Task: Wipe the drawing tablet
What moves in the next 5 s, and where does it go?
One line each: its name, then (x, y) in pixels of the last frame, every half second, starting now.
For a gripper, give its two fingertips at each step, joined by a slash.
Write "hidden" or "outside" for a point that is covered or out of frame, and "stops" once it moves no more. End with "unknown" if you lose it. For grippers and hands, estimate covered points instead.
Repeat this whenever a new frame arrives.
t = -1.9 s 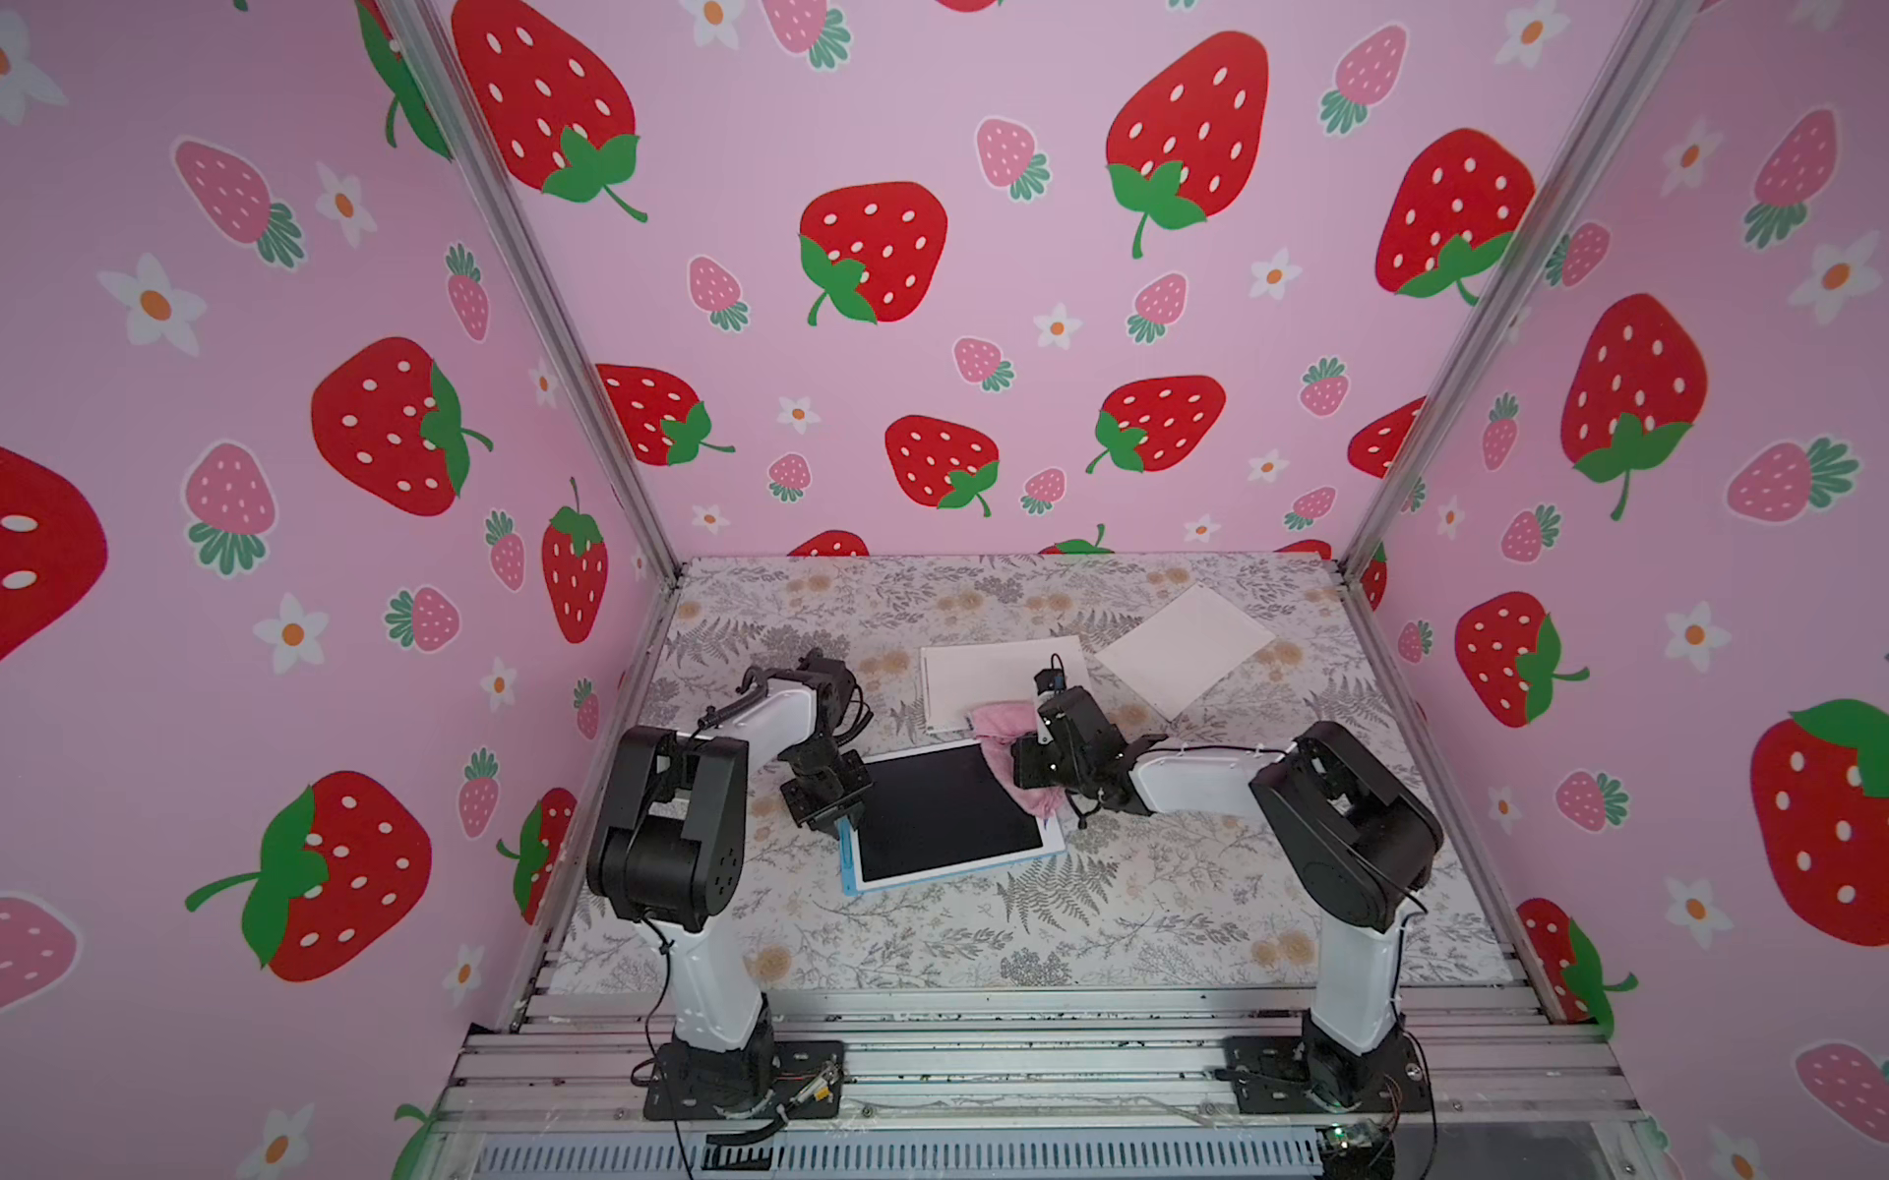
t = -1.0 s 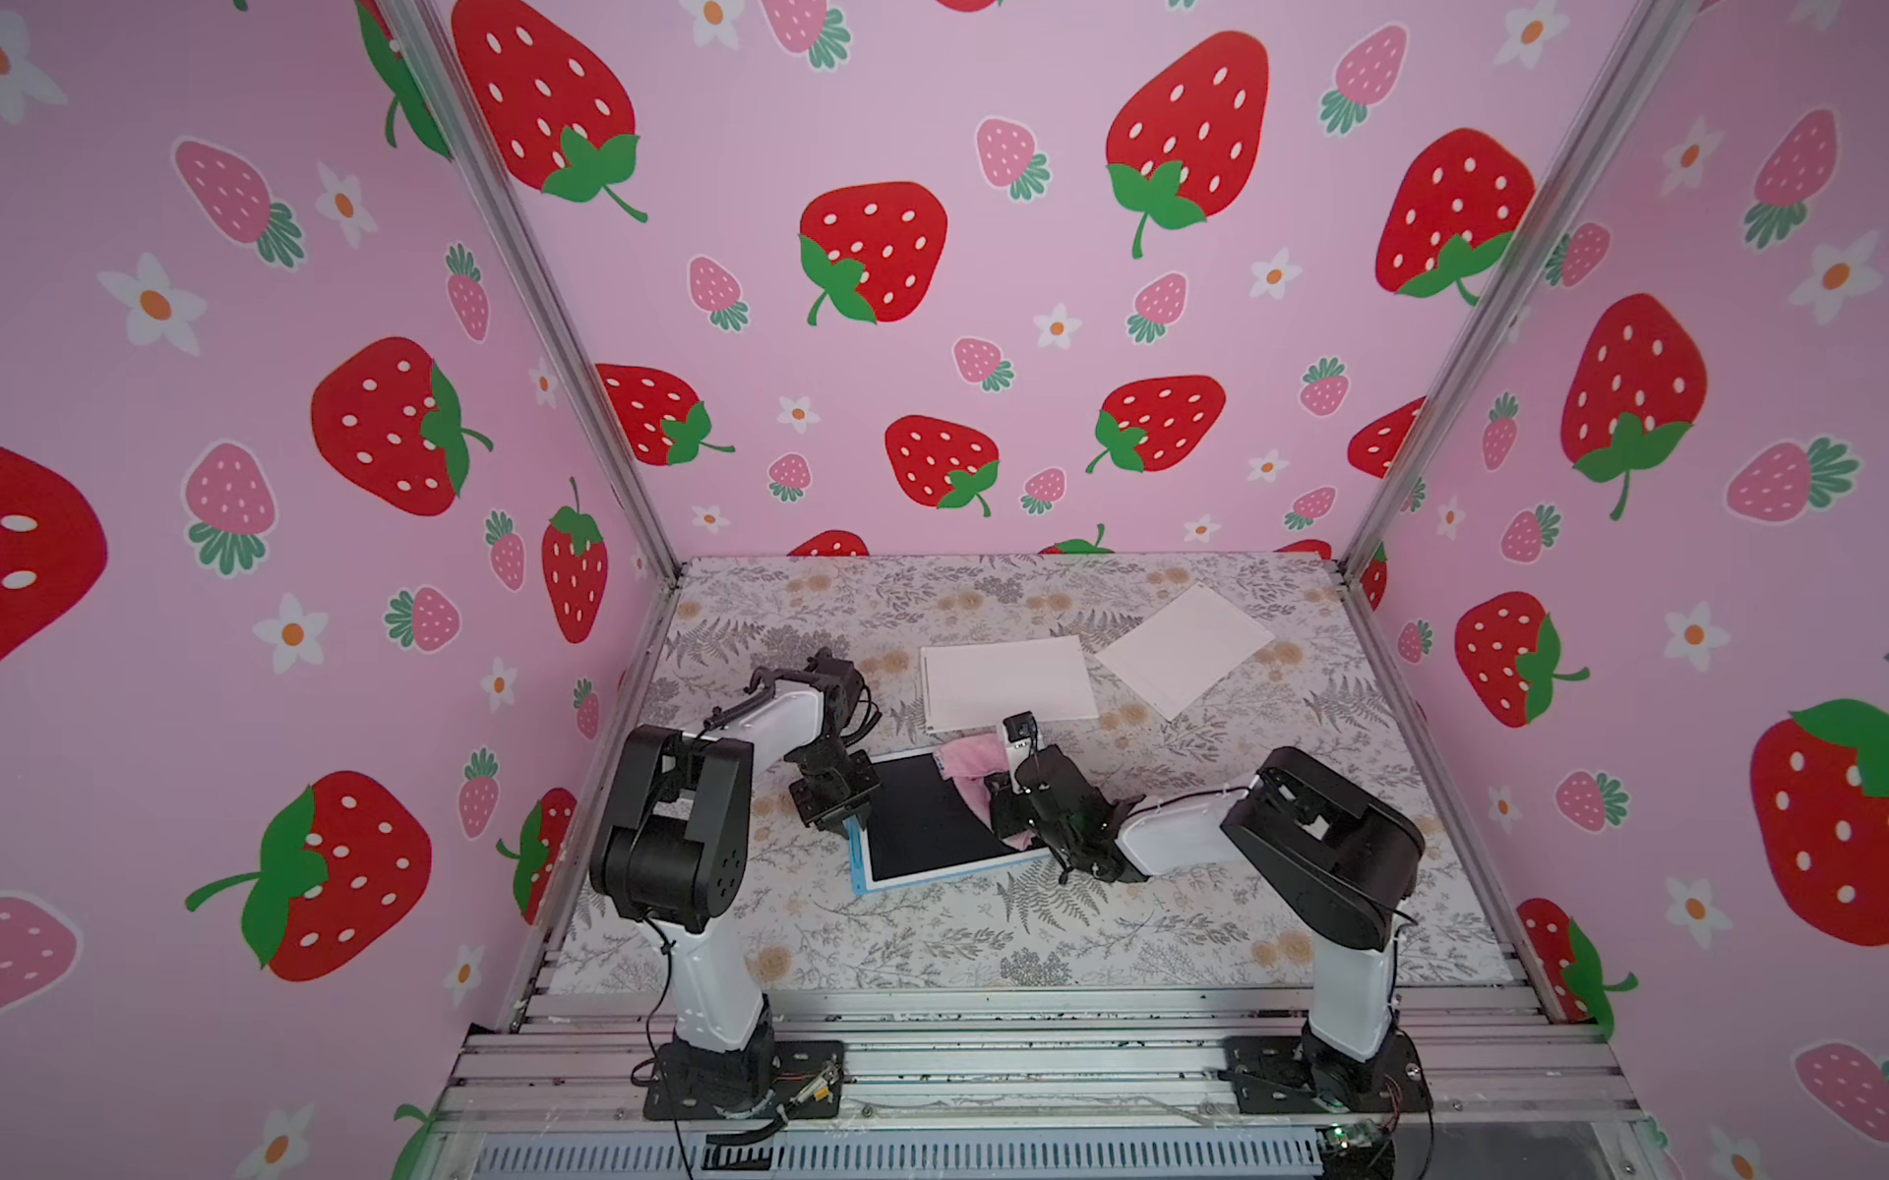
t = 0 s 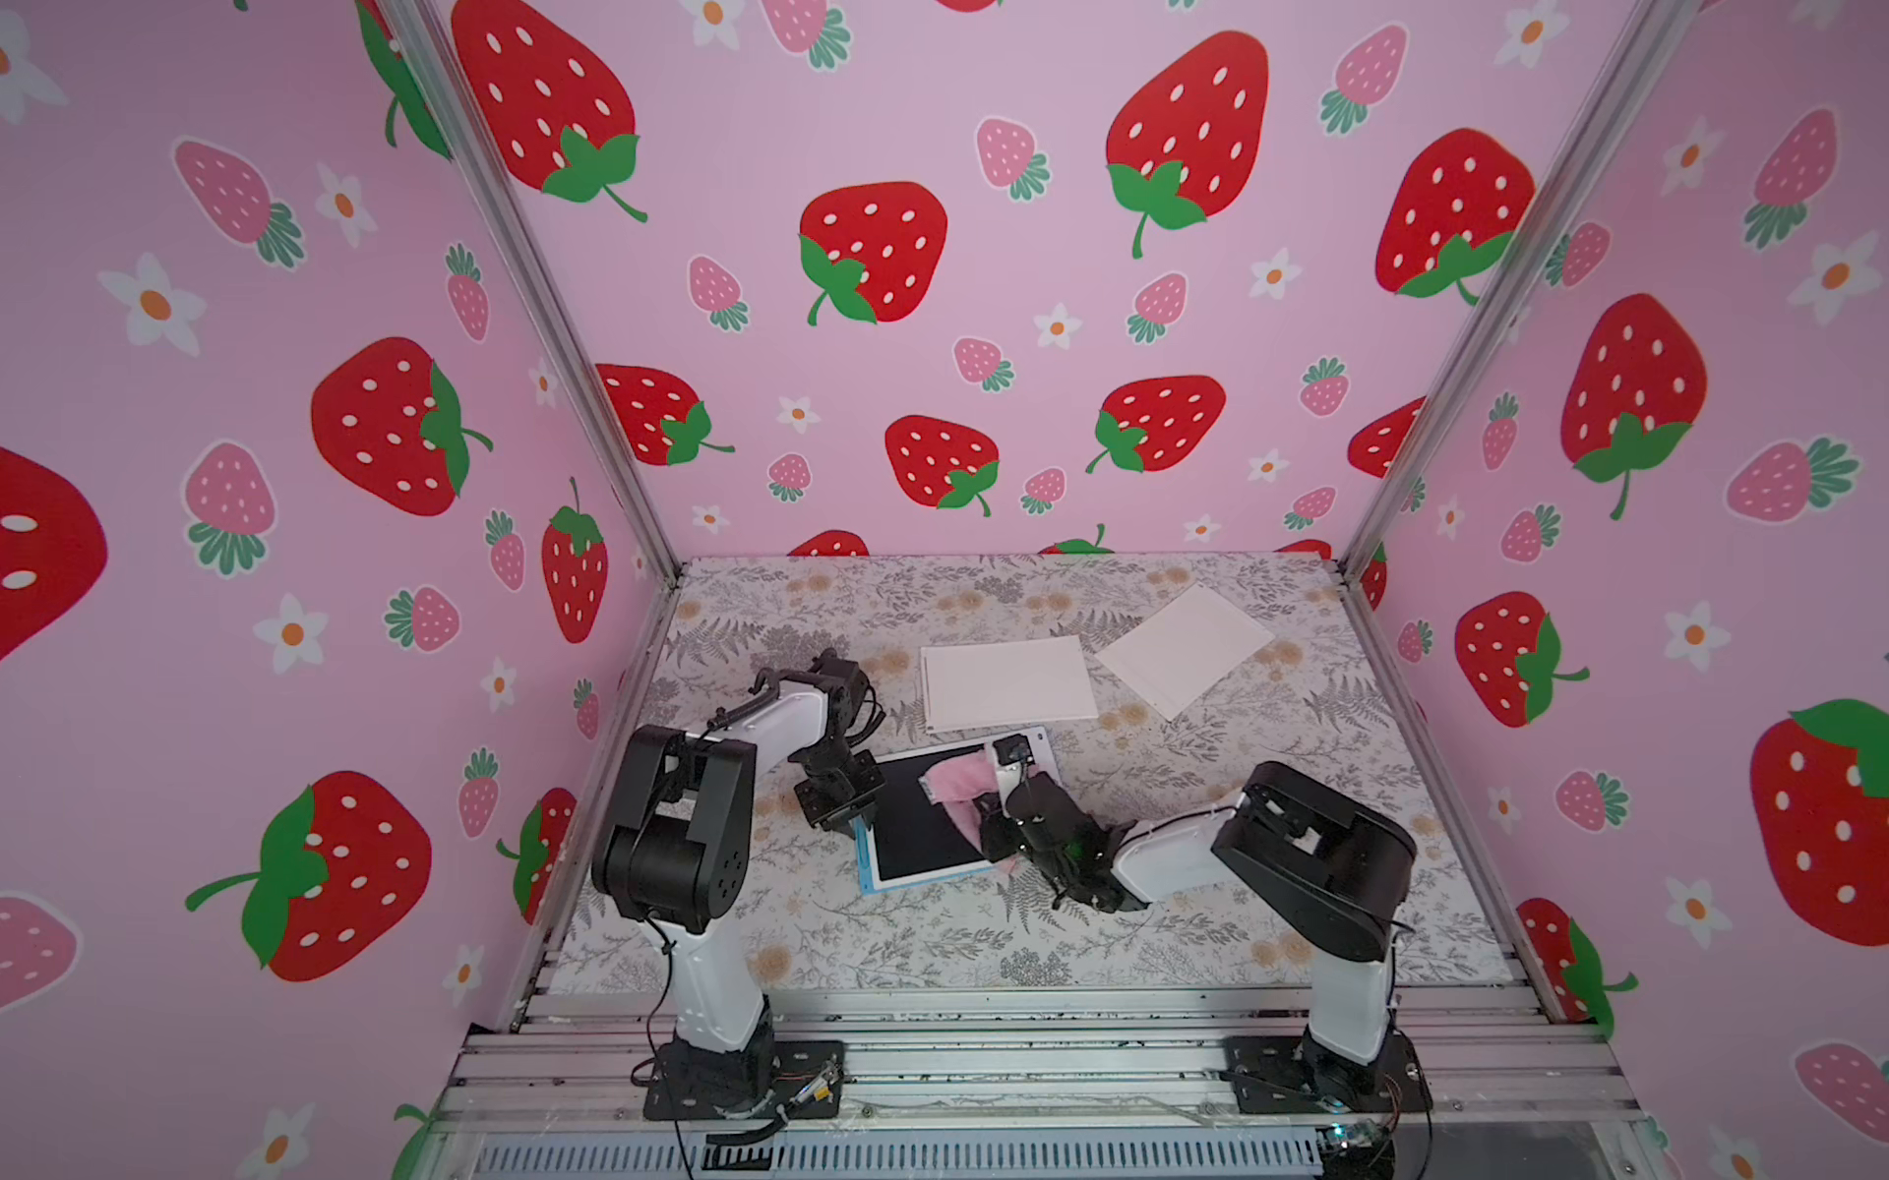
pink cloth: (977, 796) (990, 800) (1002, 803) (1017, 799) (1043, 766) (1043, 749) (1020, 745) (1016, 759) (1027, 784) (1035, 803) (1041, 812)
right gripper: (980, 823)/(983, 805) (986, 825)/(991, 807) (993, 827)/(1000, 810) (1003, 822)/(1012, 805) (1033, 789)/(1040, 771) (1036, 772)/(1040, 755) (1012, 766)/(1015, 749) (1009, 779)/(1012, 761) (1022, 803)/(1027, 785) (1032, 822)/(1038, 804) (1038, 833)/(1044, 815)

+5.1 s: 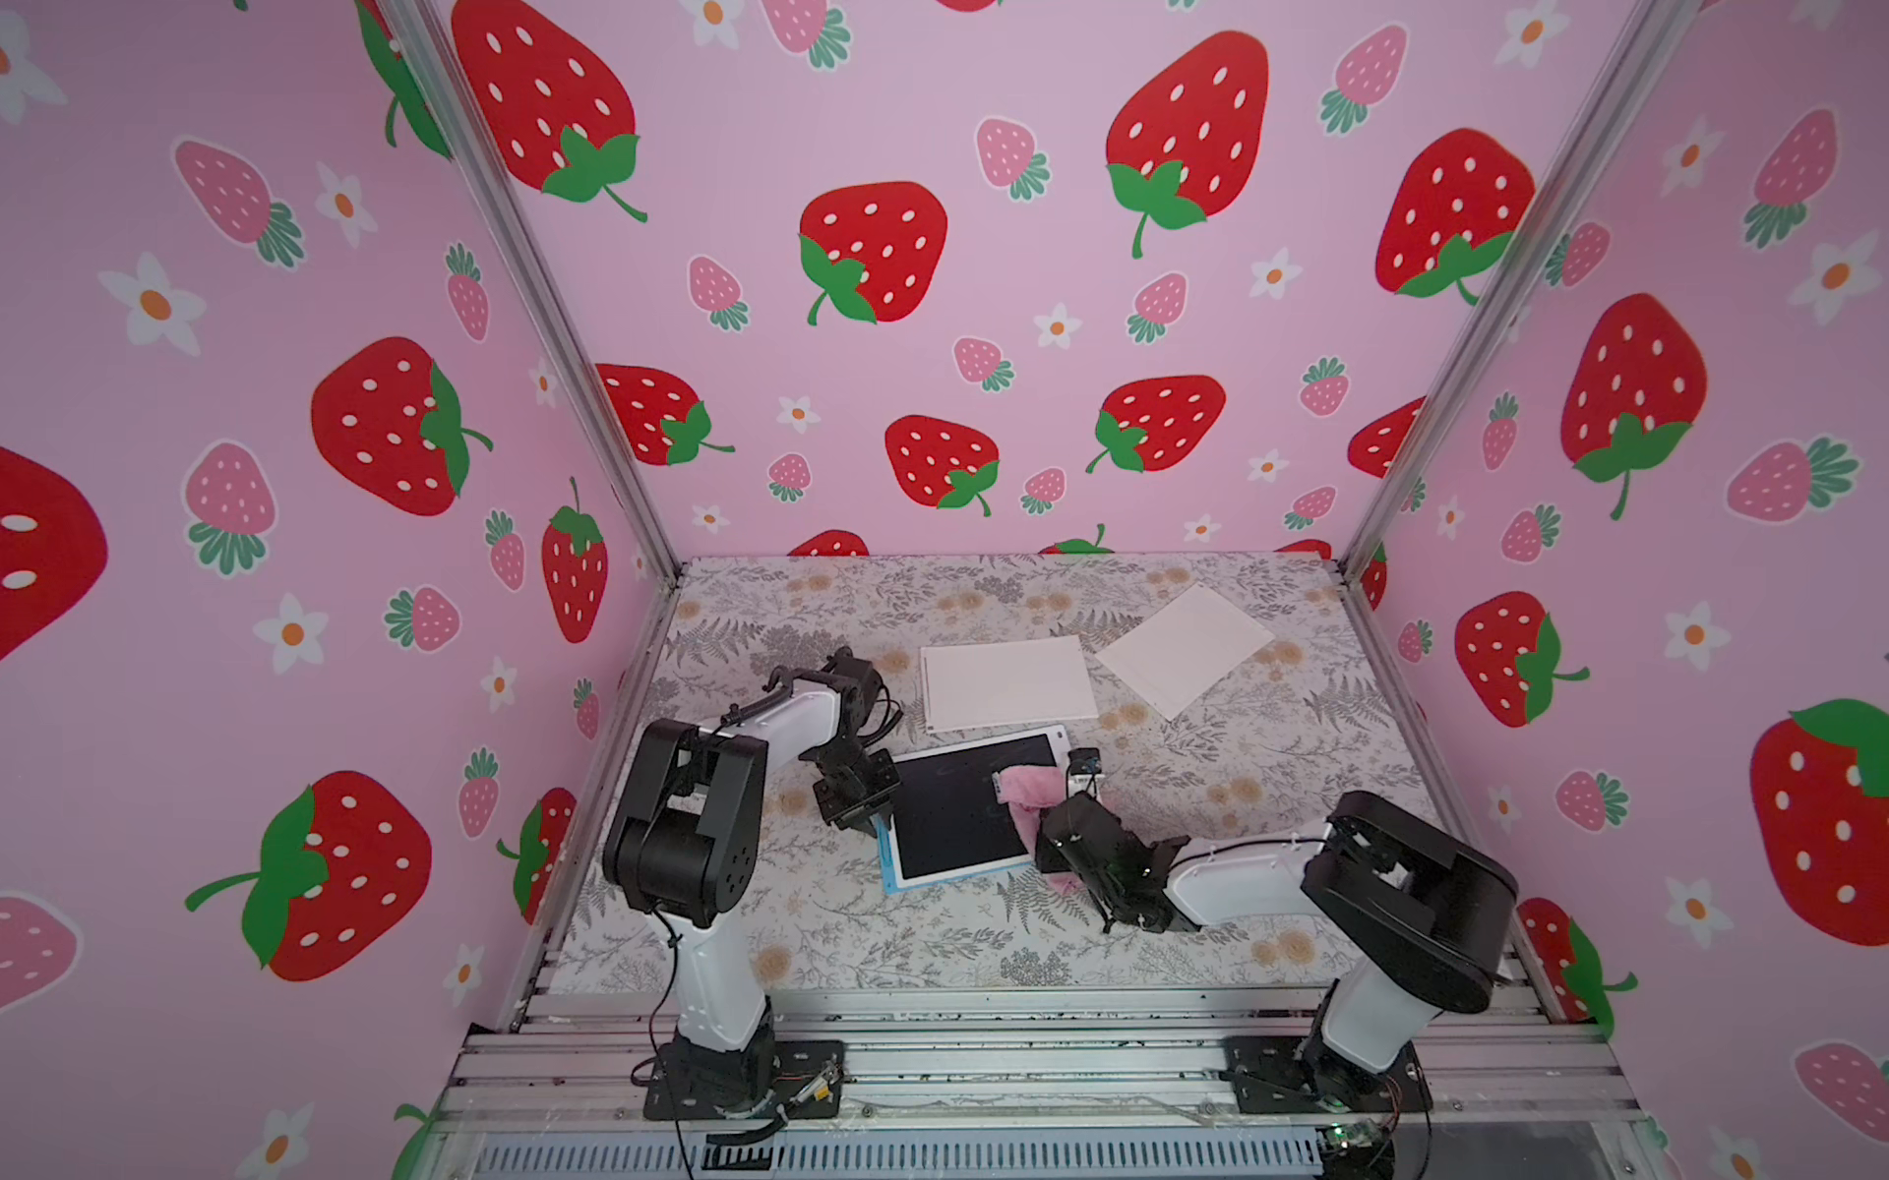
pink cloth: (1042, 814) (980, 826) (962, 814) (954, 795) (944, 777) (937, 765) (939, 784) (946, 824) (951, 840) (1077, 845) (1197, 841)
right gripper: (1039, 835)/(1045, 817) (980, 845)/(983, 827) (958, 832)/(960, 814) (946, 813)/(947, 795) (930, 796)/(930, 779) (917, 784)/(917, 766) (917, 800)/(917, 782) (924, 838)/(925, 820) (932, 853)/(935, 835) (1070, 858)/(1058, 832) (1203, 816)/(1165, 783)

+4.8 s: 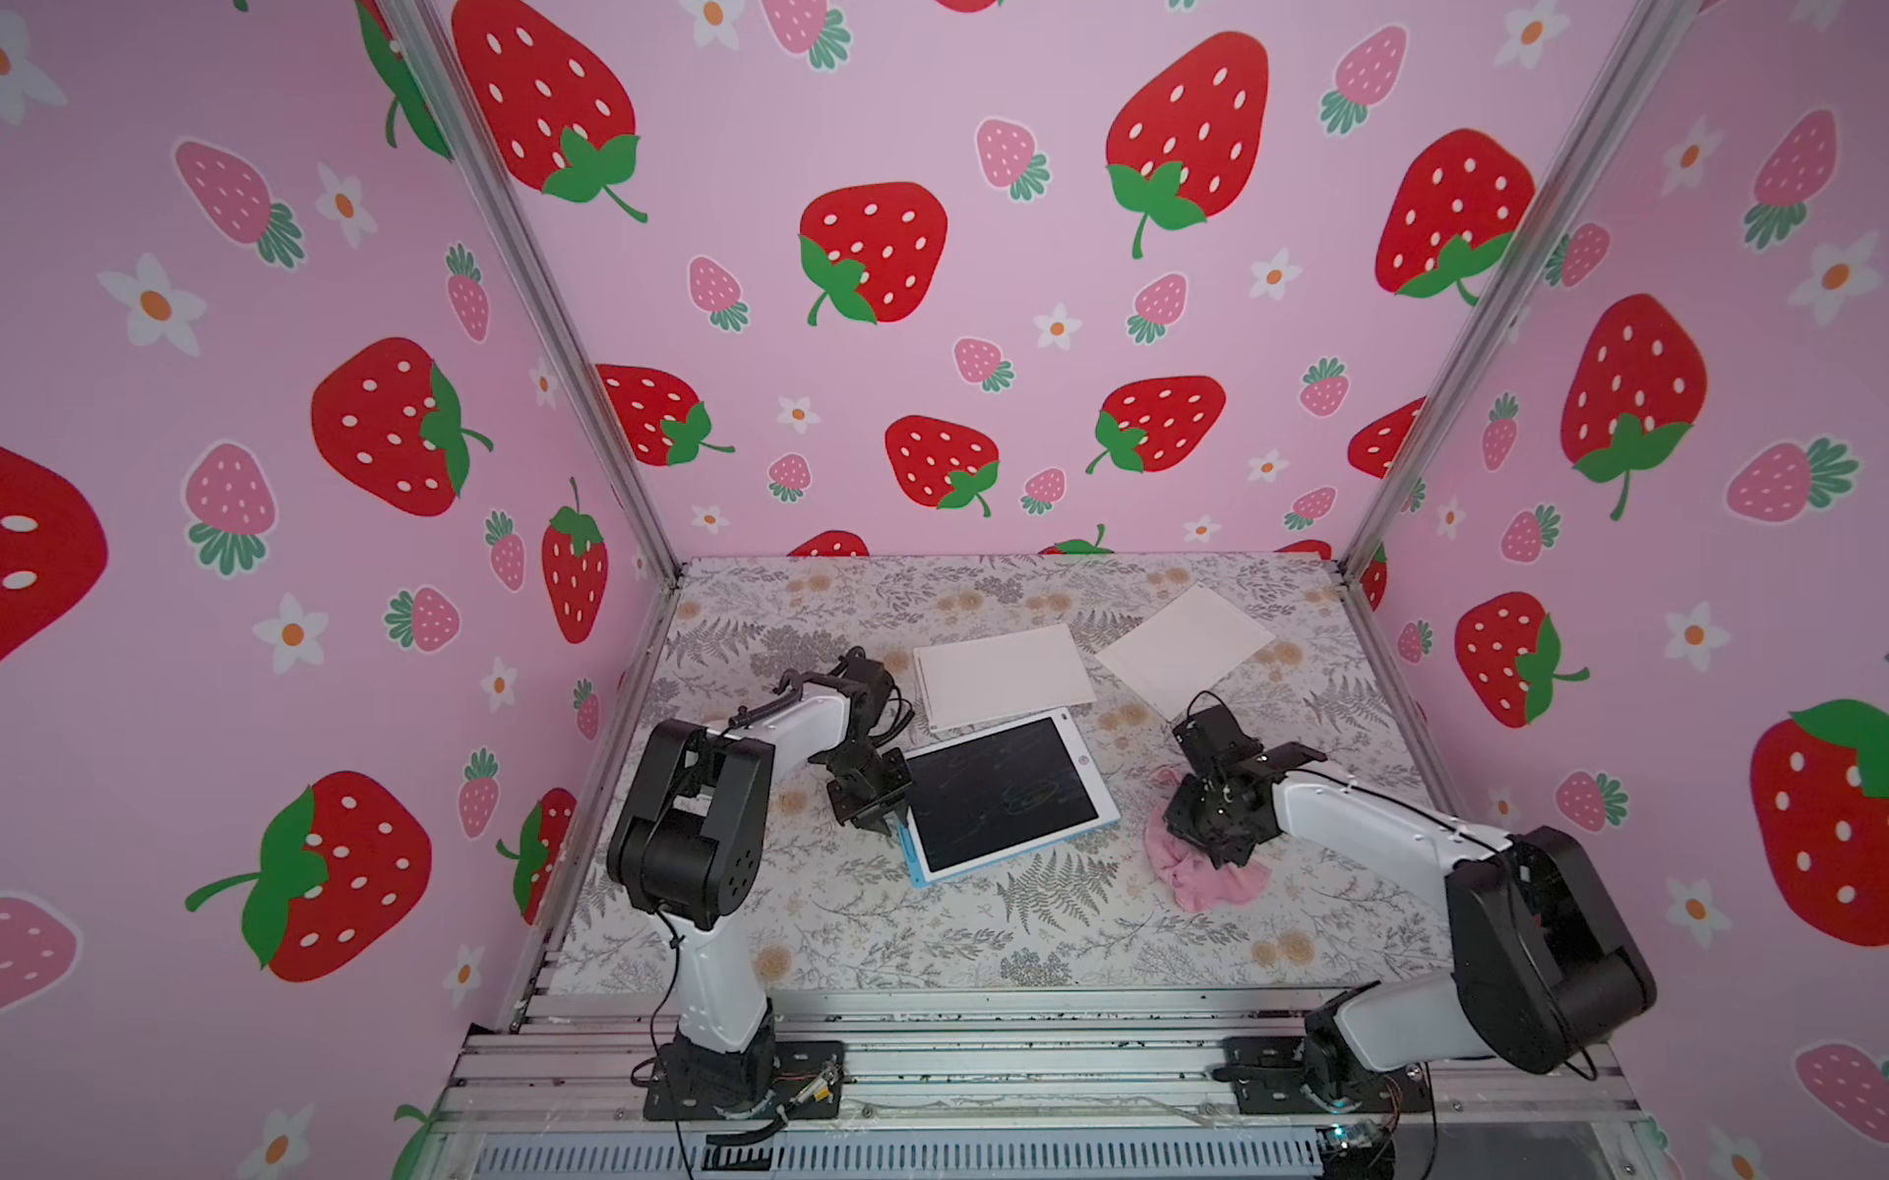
right gripper: (1204, 858)/(1178, 823) (1201, 752)/(1145, 723) (1141, 751)/(1095, 737) (1120, 752)/(1079, 742) (1120, 755)/(1080, 745) (1118, 759)/(1079, 747) (1116, 763)/(1078, 749) (1112, 763)/(1074, 743) (1108, 761)/(1069, 736) (1099, 755)/(1066, 728) (1089, 746)/(1063, 720)

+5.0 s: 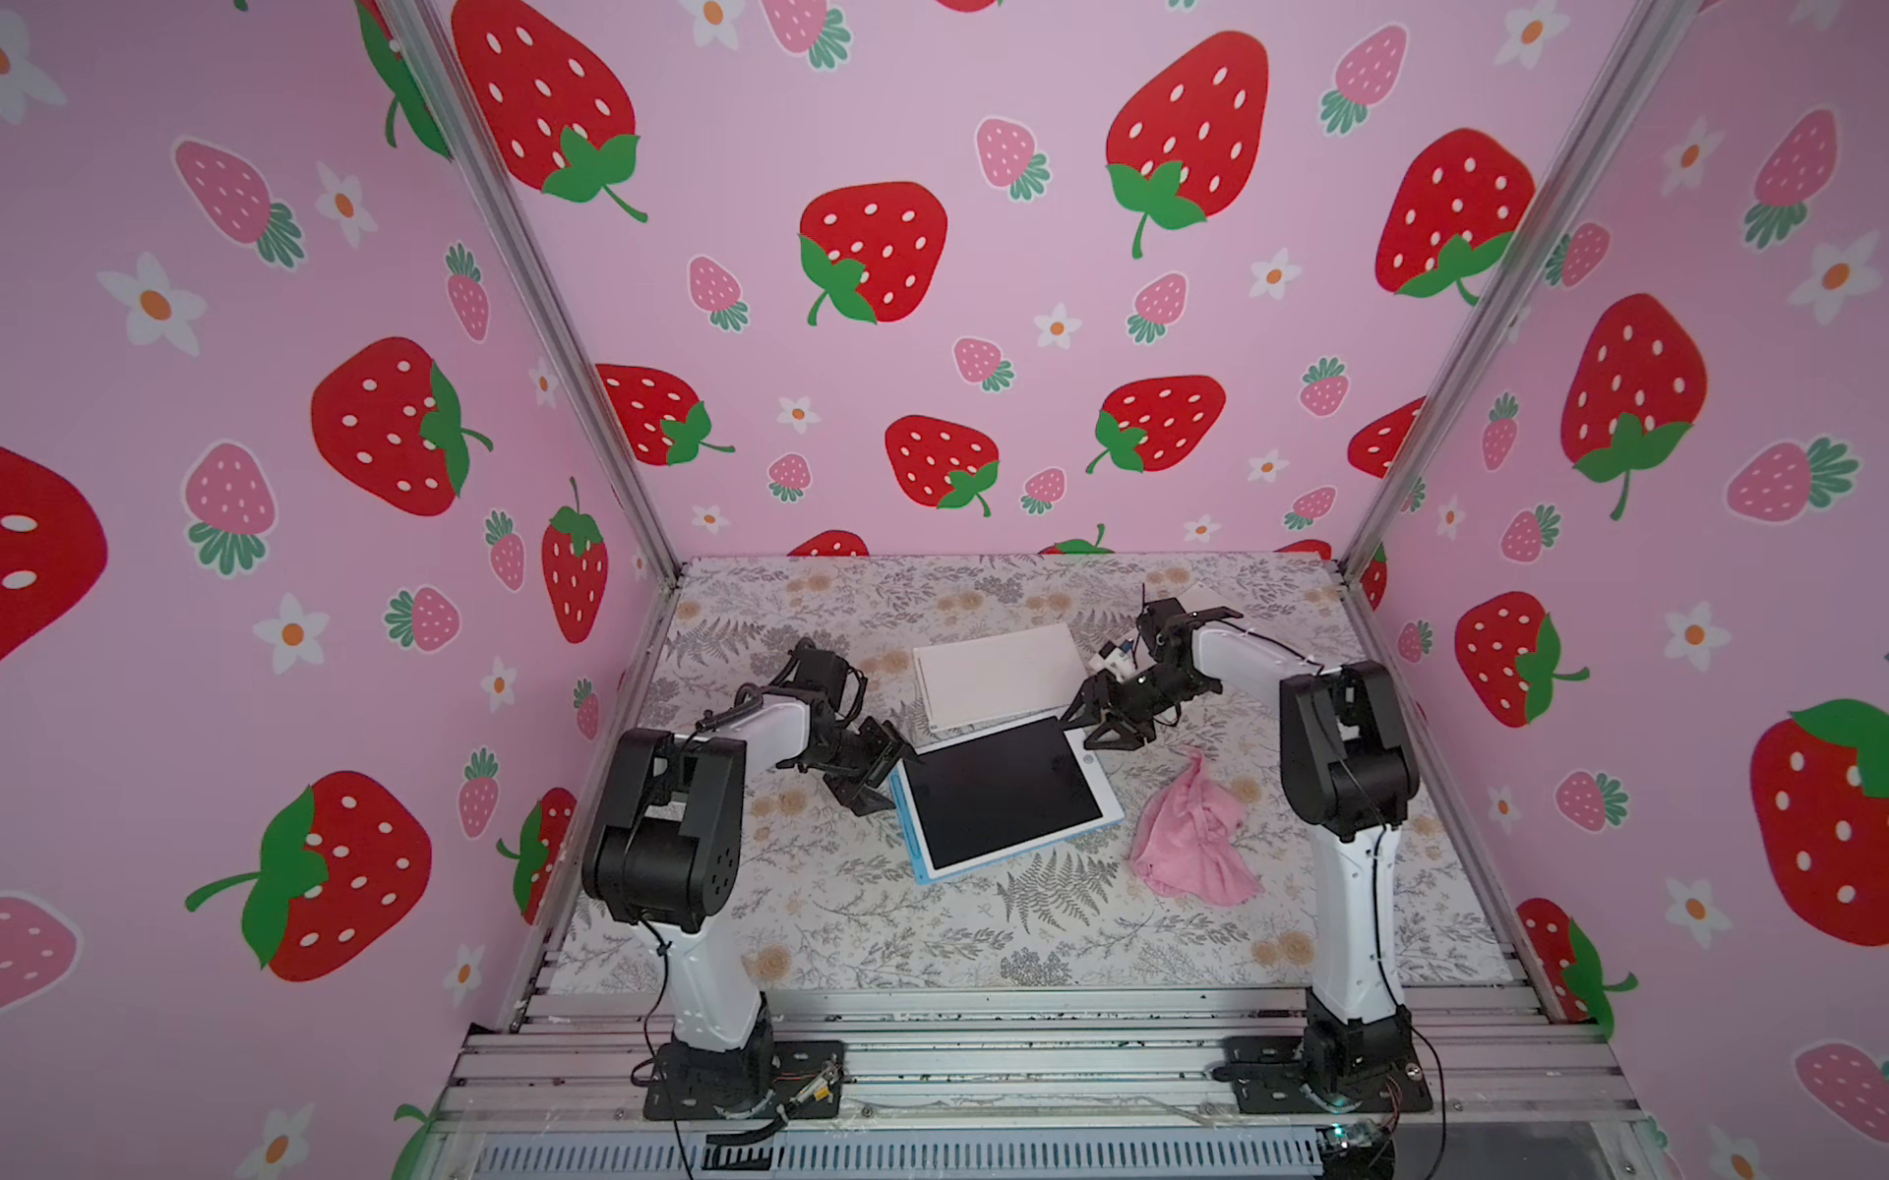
drawing tablet with blue back: (1003, 794) (1008, 792) (1012, 791) (1011, 789) (1008, 788) (1006, 788) (1007, 784) (1009, 774) (1007, 773) (1014, 735) (1024, 637)
left gripper: (880, 811)/(915, 755) (883, 813)/(922, 755) (886, 814)/(930, 755) (886, 814)/(930, 753) (887, 813)/(931, 751) (888, 811)/(934, 749) (888, 810)/(935, 749) (888, 809)/(933, 747) (891, 806)/(933, 744) (891, 768)/(929, 704) (881, 654)/(916, 584)
right gripper: (1089, 746)/(1063, 720) (1095, 740)/(1065, 718) (1101, 735)/(1068, 717) (1094, 729)/(1061, 709) (1087, 723)/(1053, 704) (1089, 719)/(1055, 701) (1093, 711)/(1065, 695) (1082, 698)/(1063, 683) (1068, 711)/(1063, 693) (1067, 683)/(1064, 667) (1056, 635)/(1053, 614)

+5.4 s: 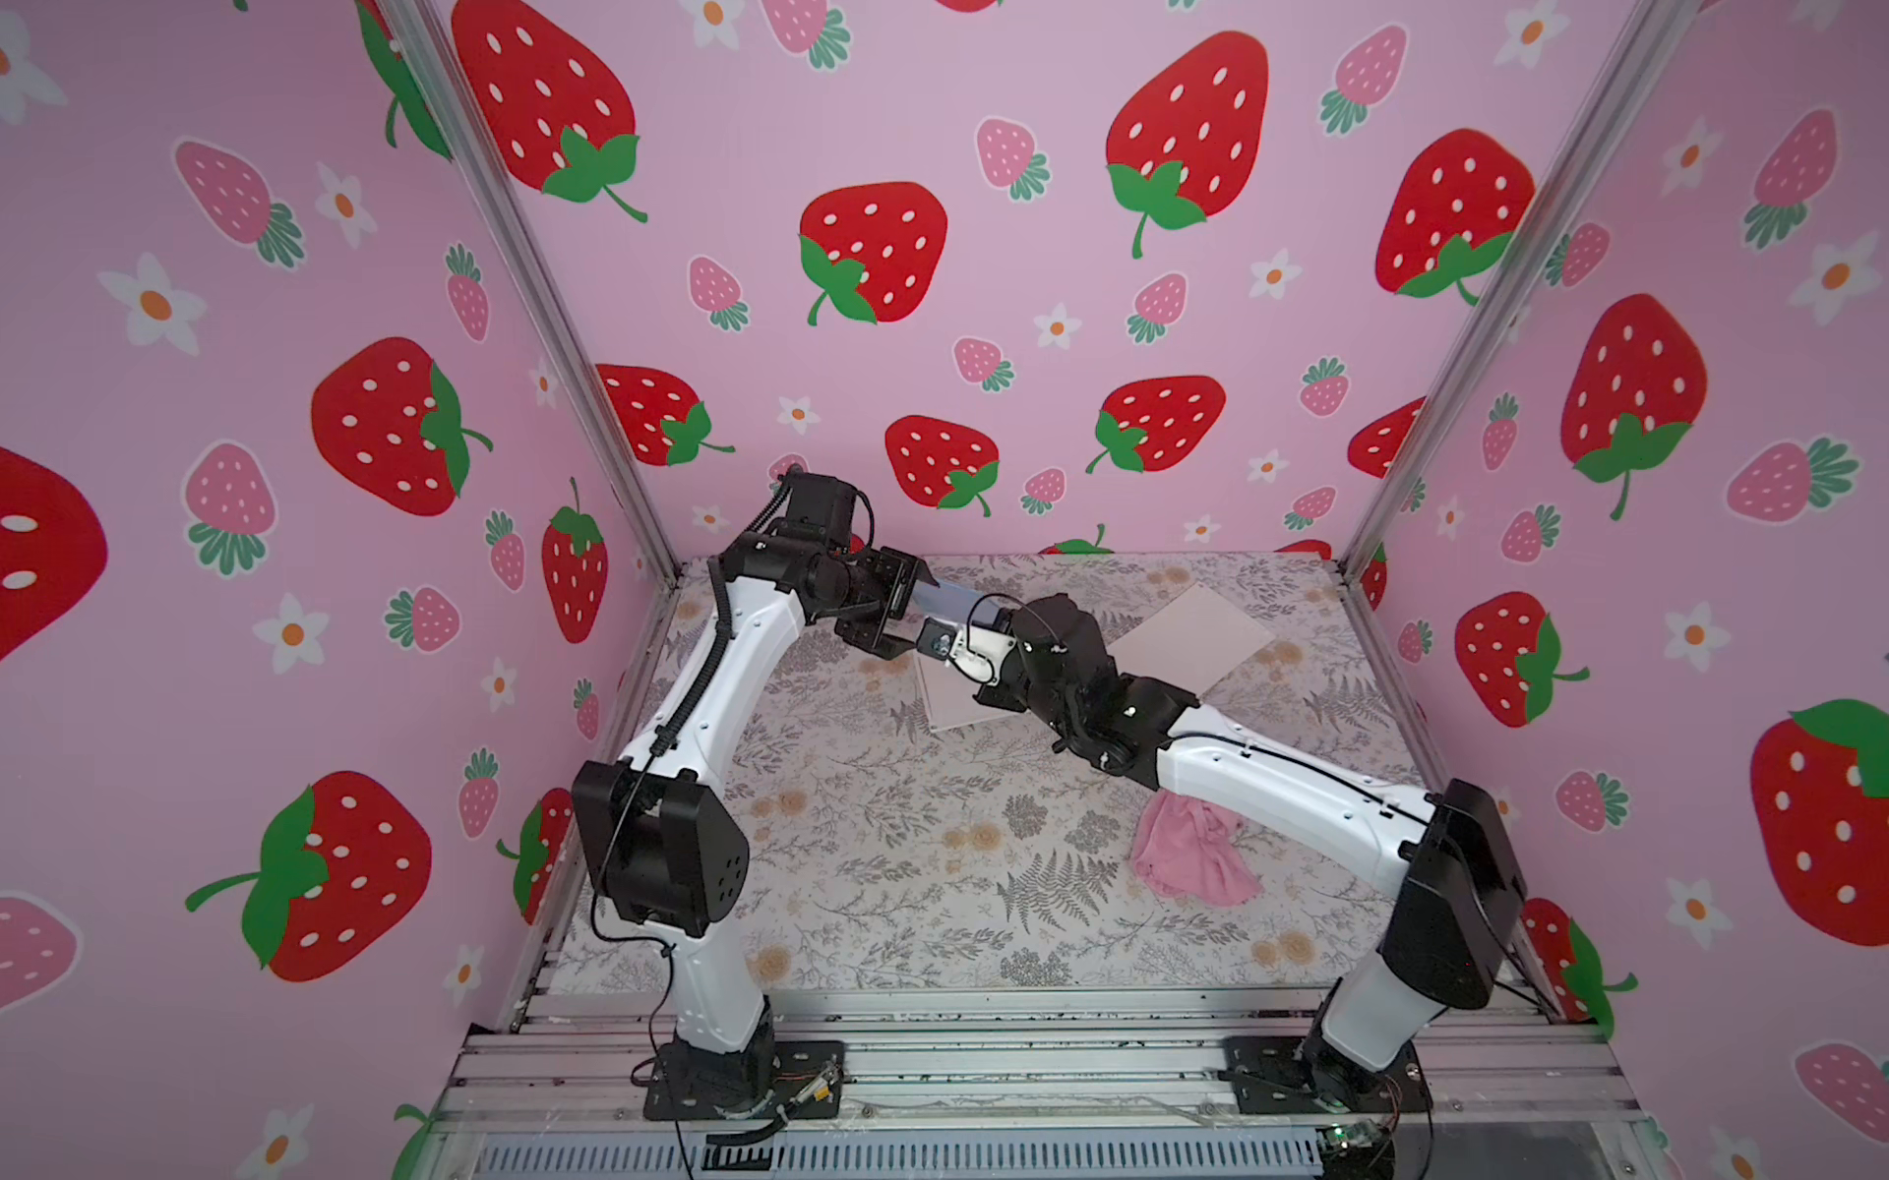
drawing tablet with blue back: (989, 625) (980, 640) (950, 569) (962, 543) (956, 545) (953, 544) (956, 607) (962, 766) (965, 797) stops
left gripper: (900, 652)/(933, 581) (909, 646)/(930, 614) (897, 599)/(918, 563) (912, 572)/(933, 543) (910, 572)/(929, 545) (911, 572)/(932, 544) (882, 628)/(915, 590) (819, 769)/(880, 714) (832, 844)/(891, 794) stops
right gripper: (983, 661)/(977, 640) (965, 664)/(971, 634) (1077, 664)/(1048, 611) (1033, 661)/(998, 596) (1039, 653)/(1020, 592) (1012, 620)/(1001, 574) (1018, 645)/(1004, 622) (1041, 760)/(1033, 748) (1074, 777)/(1042, 762) (1173, 775)/(1144, 751) (1162, 842)/(1140, 821)

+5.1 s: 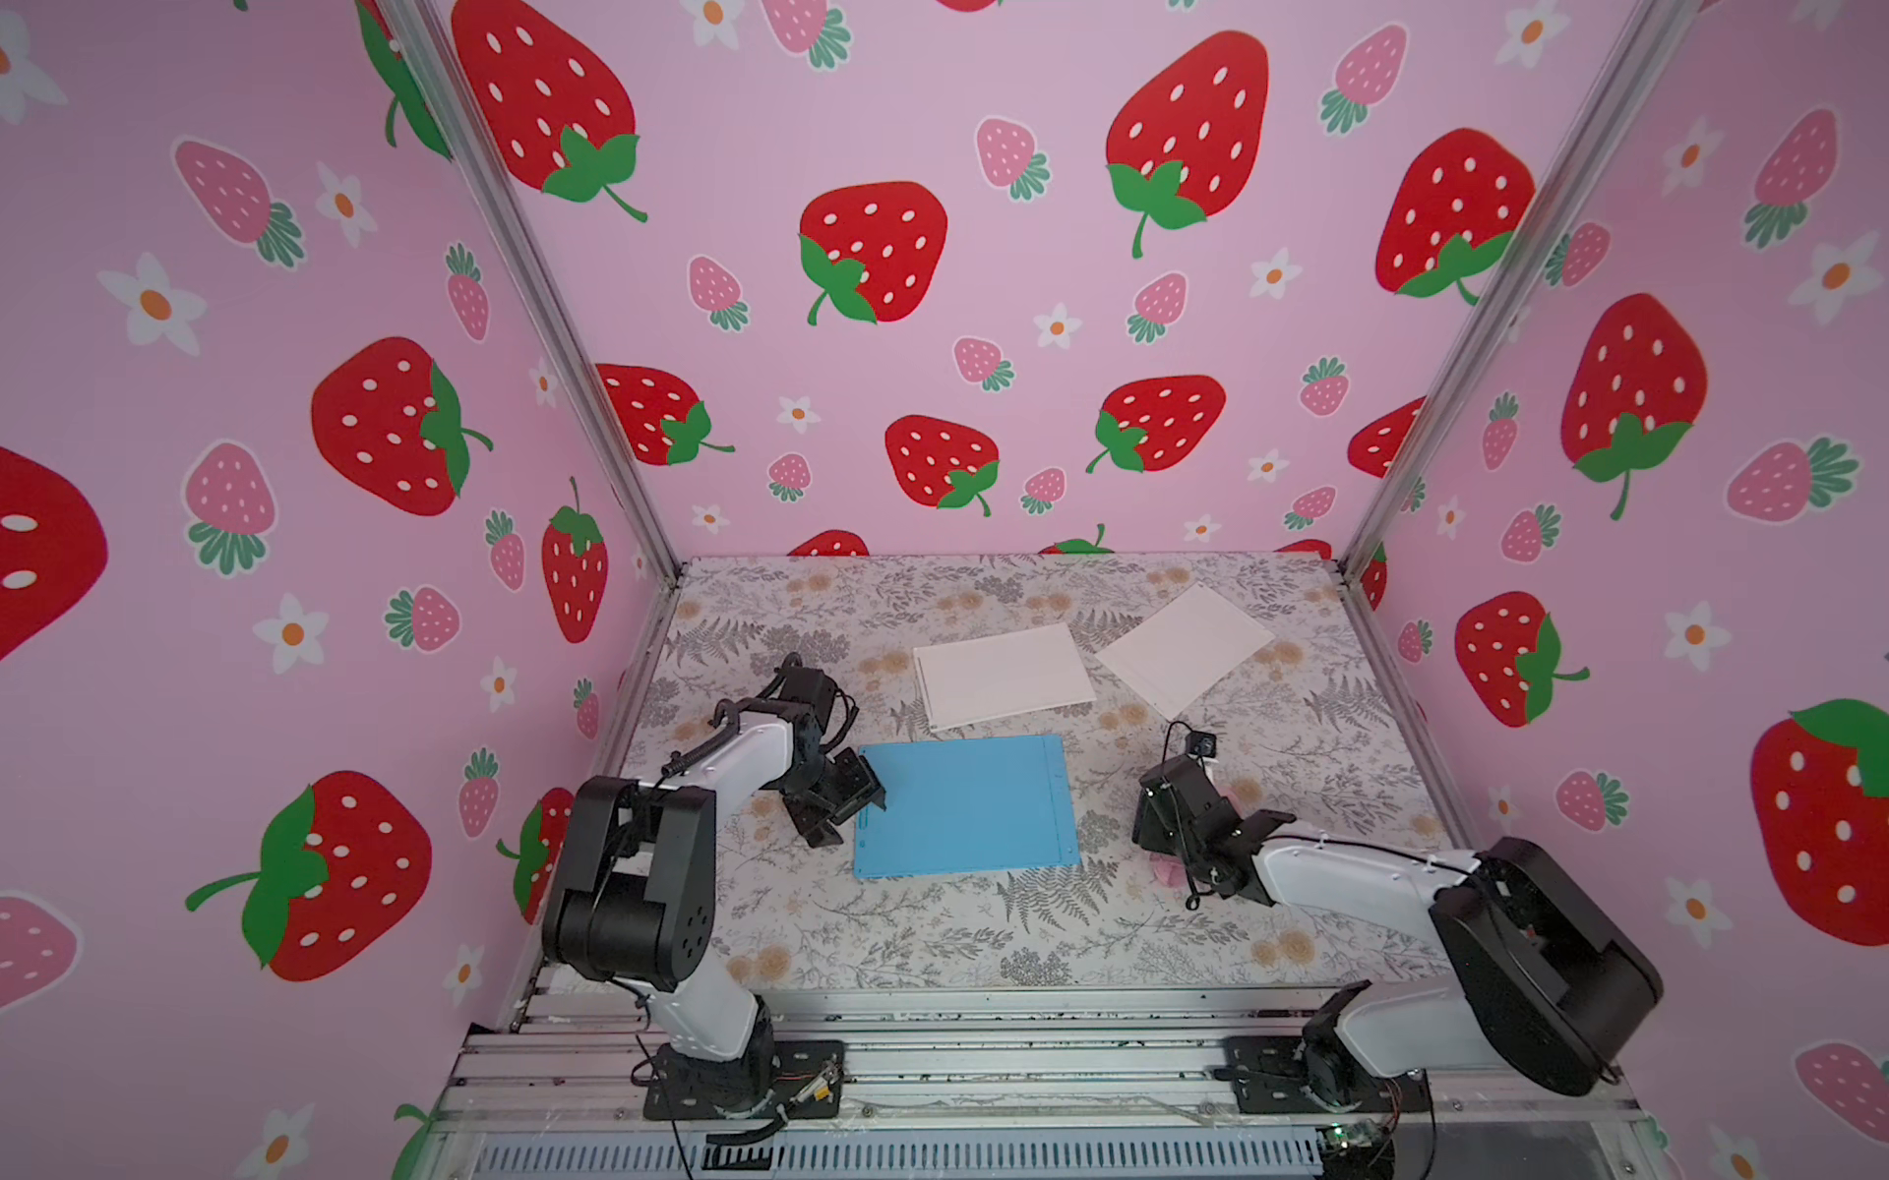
drawing tablet with blue back: (965, 805) (965, 805) (965, 805) (967, 804) (973, 802) (979, 800) (985, 798) (994, 795) (1006, 791) (1027, 782) (1027, 782)
pink cloth: (1190, 844) (1140, 809) (1090, 773) (1057, 756) (1052, 765) (1046, 774) (1067, 796) (1054, 804) (980, 785) (998, 758) (1015, 743)
left gripper: (832, 844)/(886, 799) (832, 837)/(882, 797) (832, 830)/(879, 795) (834, 826)/(878, 793) (839, 826)/(881, 792) (843, 826)/(885, 791) (848, 826)/(889, 791) (853, 826)/(894, 791) (862, 826)/(900, 794) (865, 832)/(903, 799) (886, 826)/(924, 794)
right gripper: (1160, 855)/(1139, 835) (1119, 827)/(1105, 808) (1078, 799)/(1071, 780) (1052, 784)/(1050, 766) (1049, 790)/(1048, 772) (1045, 795)/(1045, 778) (1060, 817)/(1060, 799) (1042, 825)/(1042, 807) (968, 808)/(968, 791) (977, 767)/(977, 749) (1006, 749)/(1006, 732)

